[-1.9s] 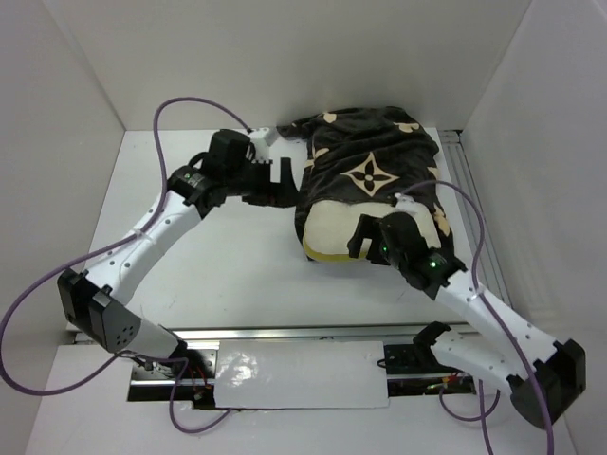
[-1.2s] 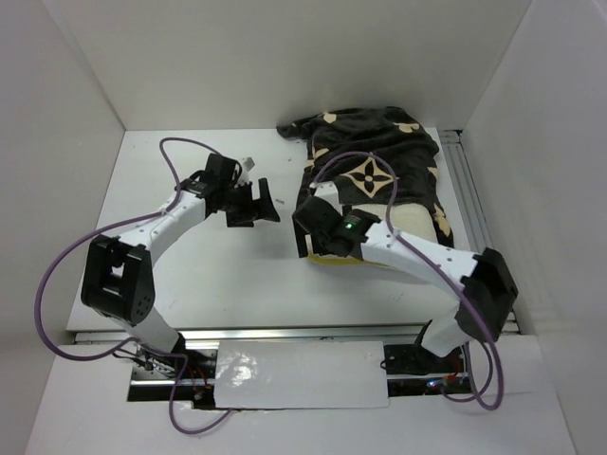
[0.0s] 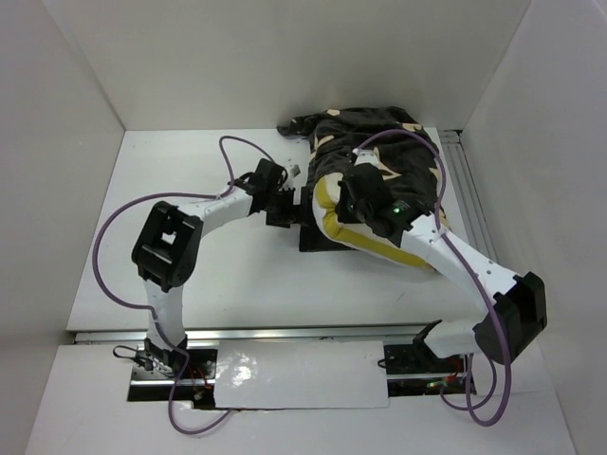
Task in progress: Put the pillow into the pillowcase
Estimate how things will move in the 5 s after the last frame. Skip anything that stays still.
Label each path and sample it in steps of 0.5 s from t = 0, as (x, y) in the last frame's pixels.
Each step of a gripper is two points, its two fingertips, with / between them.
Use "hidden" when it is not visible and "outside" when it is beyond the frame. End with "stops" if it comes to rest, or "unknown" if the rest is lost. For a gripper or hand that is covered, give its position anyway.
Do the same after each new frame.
white pillow with yellow band: (377, 191) (377, 191) (347, 190) (316, 189) (285, 180) (262, 183) (245, 216) (243, 227) (257, 215) stops
dark flower-patterned pillowcase: (371, 174) (371, 174) (339, 174) (306, 174) (265, 178) (226, 199) (211, 223) (218, 236) (220, 230) stops
robot's left gripper: (290, 227)/(314, 226) (310, 223)/(324, 224) (306, 241)/(306, 241) (286, 235)/(286, 235) (270, 240)/(270, 240) (282, 240)/(282, 240) (290, 263)/(300, 269) (274, 213)/(303, 223) (283, 194)/(311, 196) (268, 178)/(293, 178) (287, 179)/(287, 179)
robot's right gripper: (339, 208)/(340, 208) (339, 208)/(340, 208) (339, 215)/(339, 215) (317, 227)/(318, 226) (275, 181)/(275, 181) (264, 176)/(265, 176) (260, 211)/(266, 207) (300, 246)/(325, 233) (345, 234)/(371, 227) (352, 204)/(378, 201) (334, 181)/(358, 183)

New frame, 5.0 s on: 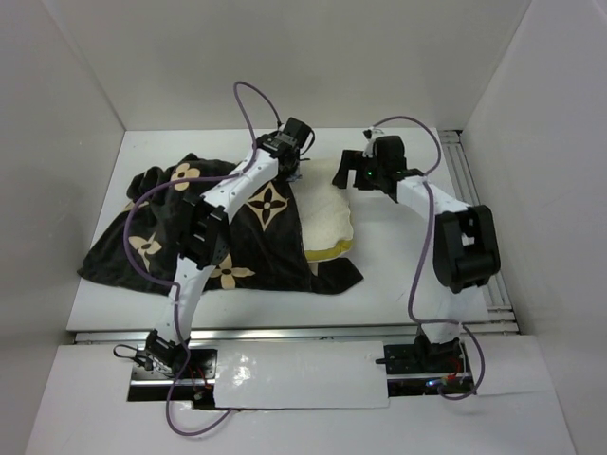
white pillow with yellow band: (259, 215) (257, 212) (257, 208) (253, 198) (259, 201) (261, 203) (261, 203) (261, 203) (261, 202) (259, 201) (221, 200)
dark flower-patterned pillowcase: (219, 230) (217, 230) (226, 223) (232, 207) (233, 206) (233, 207) (233, 207) (233, 207) (233, 206) (233, 206) (214, 207)
robot's left gripper: (287, 179)/(287, 179) (285, 172)/(285, 172) (322, 144)/(322, 144) (337, 166)/(337, 166) (343, 169)/(360, 177) (320, 181)/(347, 187) (254, 259)/(278, 259) (265, 269)/(284, 269) (270, 267)/(282, 266) (281, 265)/(281, 265) (294, 232)/(294, 232)
robot's right gripper: (334, 181)/(358, 183) (321, 181)/(321, 181) (310, 179)/(310, 178) (287, 176)/(287, 175) (309, 185)/(328, 185) (346, 227)/(375, 226) (314, 268)/(339, 253) (314, 251)/(314, 250) (314, 247)/(314, 247) (307, 246)/(307, 246) (273, 205)/(273, 205)

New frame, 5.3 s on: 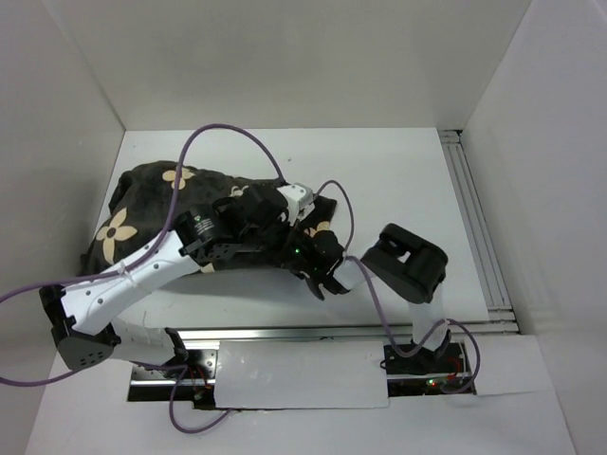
white pillow with yellow band: (197, 216) (200, 226) (201, 230) (201, 230) (195, 226) (187, 217) (186, 216) (187, 215) (185, 214) (202, 208) (225, 201)
dark flower-patterned pillowcase: (200, 220) (203, 232) (205, 238) (204, 238) (197, 233) (188, 226) (187, 226) (187, 226) (185, 224) (206, 218) (235, 210)
robot's left gripper: (293, 256)/(293, 256) (299, 251)/(326, 269) (282, 197)/(314, 204) (256, 213)/(285, 221) (260, 213)/(260, 213) (230, 184)/(230, 184) (233, 188)/(233, 188) (232, 185)/(232, 185) (232, 185)/(232, 185) (231, 183)/(231, 183) (255, 193)/(255, 193)
robot's right gripper: (250, 226)/(250, 226) (271, 274)/(287, 261) (312, 246)/(338, 238) (325, 243)/(346, 240) (297, 242)/(317, 233) (269, 250)/(282, 239) (253, 214)/(269, 207) (299, 197)/(299, 197) (268, 213)/(279, 209) (281, 205)/(281, 205) (330, 185)/(330, 185)

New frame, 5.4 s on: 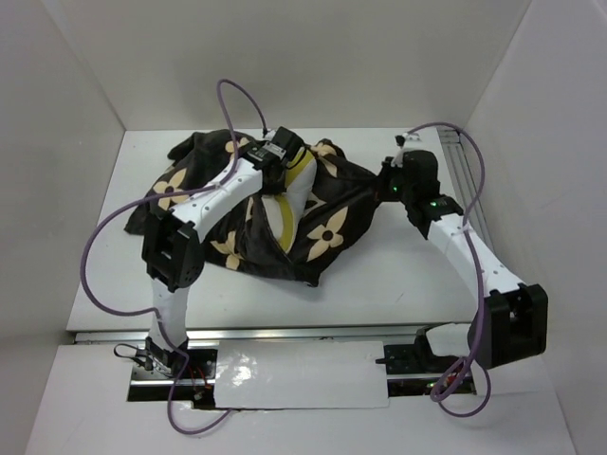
white pillow with yellow band: (241, 195) (263, 194) (278, 197) (274, 197) (273, 197) (271, 195) (266, 191) (261, 186) stops
dark flower-patterned pillowcase: (255, 205) (272, 205) (282, 206) (278, 206) (276, 205) (273, 204) (266, 201) (259, 197) stops
robot's left gripper: (266, 191)/(266, 191) (315, 203)/(315, 203) (322, 205)/(322, 205) (321, 204)/(321, 204) (321, 204)/(321, 204) (318, 203)/(318, 203) (312, 199)/(312, 199) (298, 174)/(298, 174) stops
robot's right gripper: (374, 183)/(374, 183) (368, 186)/(368, 186) (391, 207)/(393, 207) (363, 213)/(382, 214) (334, 230)/(348, 230) (339, 234)/(339, 234) (355, 201)/(355, 201) (336, 213)/(353, 212) (304, 213)/(319, 212) (301, 218)/(318, 220) (315, 221)/(315, 221)

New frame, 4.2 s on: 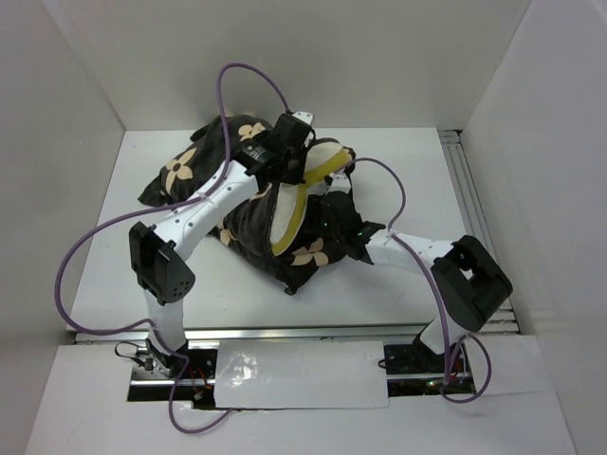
white pillow with yellow band: (258, 184) (258, 184) (261, 186) (280, 192) (285, 195) (293, 200) (294, 202) (289, 203) (283, 206) (272, 202) (259, 200)
dark flower-patterned pillowcase: (255, 196) (255, 196) (257, 198) (273, 202) (277, 203) (284, 208) (284, 210) (279, 211) (274, 213) (263, 207) (248, 205)
robot's left gripper: (297, 175)/(297, 175) (297, 174)/(297, 174) (297, 176)/(297, 176) (326, 191)/(326, 191) (329, 193)/(329, 193) (345, 200)/(356, 208) (353, 228)/(353, 228) (345, 225)/(345, 225) (336, 228)/(336, 228) (314, 223)/(314, 223) (290, 206)/(311, 214)
robot's right gripper: (301, 219)/(317, 219) (304, 222)/(316, 224) (335, 225)/(335, 225) (359, 207)/(359, 207) (366, 201)/(366, 201) (372, 200)/(372, 200) (395, 199)/(395, 199) (339, 196)/(339, 196) (277, 208)/(277, 208) (365, 175)/(368, 175) (346, 203)/(371, 207)

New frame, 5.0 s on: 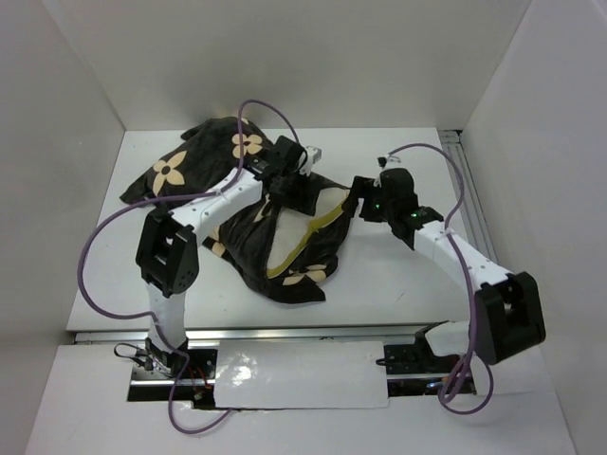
dark flower-patterned pillowcase: (248, 205) (248, 205) (249, 205) (252, 205) (260, 206) stops
robot's left gripper: (291, 205)/(314, 213) (311, 194)/(335, 209) (311, 209)/(311, 209) (301, 204)/(301, 204) (320, 215)/(320, 215) (315, 214)/(321, 218) (287, 186)/(316, 197) (273, 239)/(301, 251) (280, 245)/(301, 254) (281, 245)/(300, 253) (289, 231)/(308, 237)
robot's right gripper: (343, 206)/(368, 209) (328, 228)/(350, 233) (342, 227)/(342, 227) (365, 196)/(365, 196) (360, 177)/(360, 177) (365, 175)/(365, 175) (367, 201)/(390, 205) (338, 245)/(356, 244) (316, 266)/(331, 267) (322, 262)/(322, 262) (318, 251)/(318, 251)

